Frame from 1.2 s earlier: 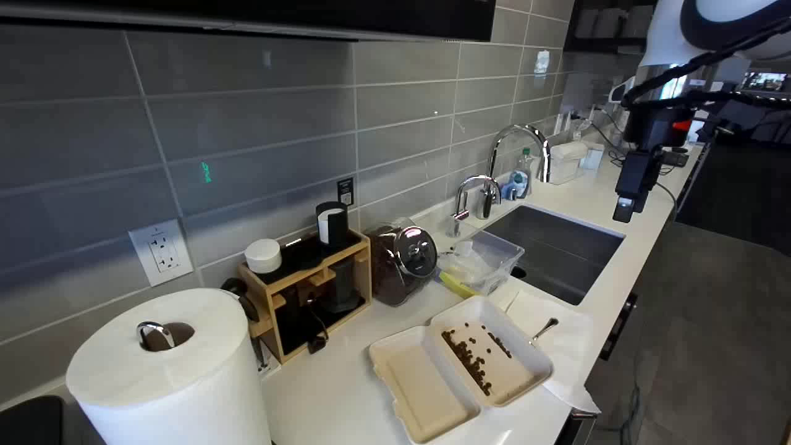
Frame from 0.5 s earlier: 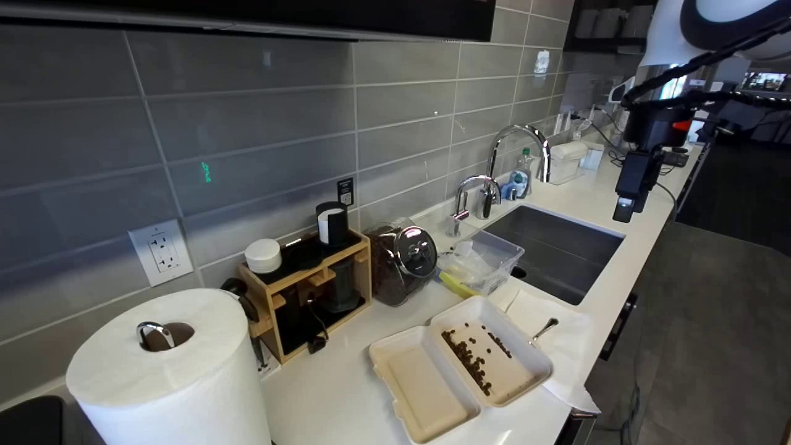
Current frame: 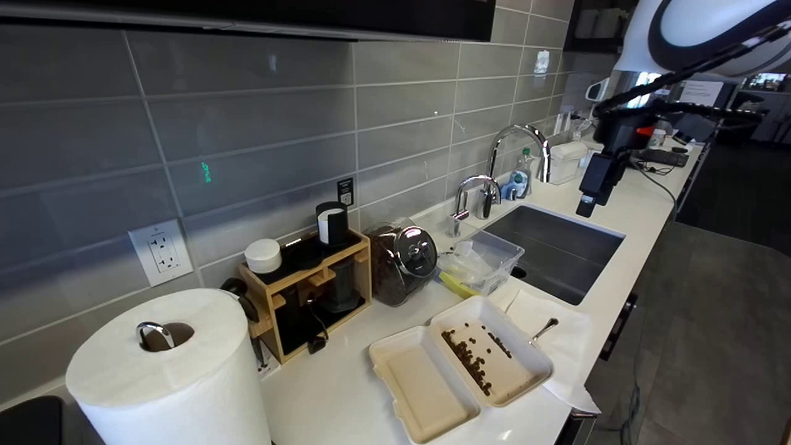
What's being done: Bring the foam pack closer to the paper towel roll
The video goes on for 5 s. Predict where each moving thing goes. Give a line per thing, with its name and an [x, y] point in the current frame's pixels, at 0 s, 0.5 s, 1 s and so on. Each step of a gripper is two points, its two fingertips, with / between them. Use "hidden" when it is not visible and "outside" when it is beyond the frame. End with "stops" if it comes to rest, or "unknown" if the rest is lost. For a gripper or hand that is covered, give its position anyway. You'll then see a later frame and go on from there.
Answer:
beige foam clamshell pack: [459, 367] [459, 367] [459, 367] [459, 367] [459, 367] [459, 367] [452, 372] [445, 378] [427, 386] [409, 394] [394, 399]
metal spoon: [535, 337] [535, 337] [535, 337] [535, 337] [535, 337] [535, 337] [534, 339] [532, 341] [525, 349] [518, 358] [513, 364]
white paper napkin: [546, 345] [546, 345] [546, 345] [546, 345] [546, 345] [546, 345] [546, 348] [545, 352] [536, 361] [528, 371] [521, 378]
gripper: [599, 205]/[585, 216] [568, 239]/[551, 249] [536, 262]/[513, 270] [524, 281]/[500, 288] [517, 291]/[492, 299] [510, 309]/[484, 316] [505, 328]/[476, 330] [496, 347]/[465, 345] [487, 373]/[453, 364] [486, 394]/[450, 385] [489, 430]/[451, 425]

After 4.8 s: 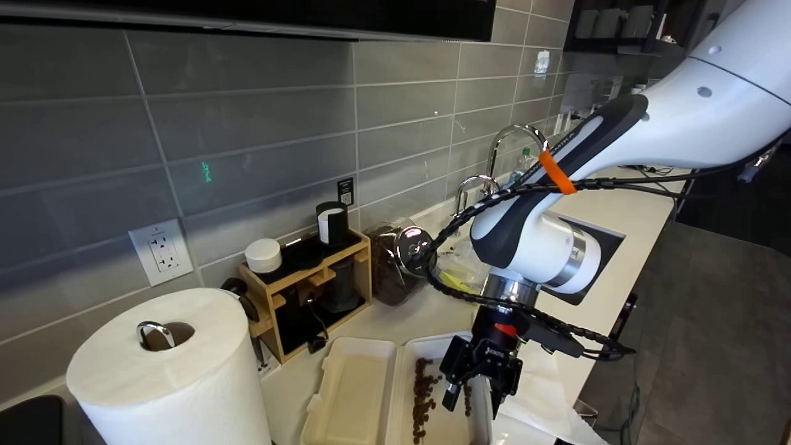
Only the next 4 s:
beige foam clamshell pack: [398, 399] [389, 399] [377, 395] [374, 393] [373, 392] [372, 391] [370, 392] [367, 393] [365, 397]
gripper: [488, 416]/[451, 409] [487, 444]/[450, 444] outside outside [483, 400]/[462, 416] [465, 334]/[443, 347] [451, 349]/[430, 367] [446, 366]/[426, 387] [445, 379]/[424, 401]

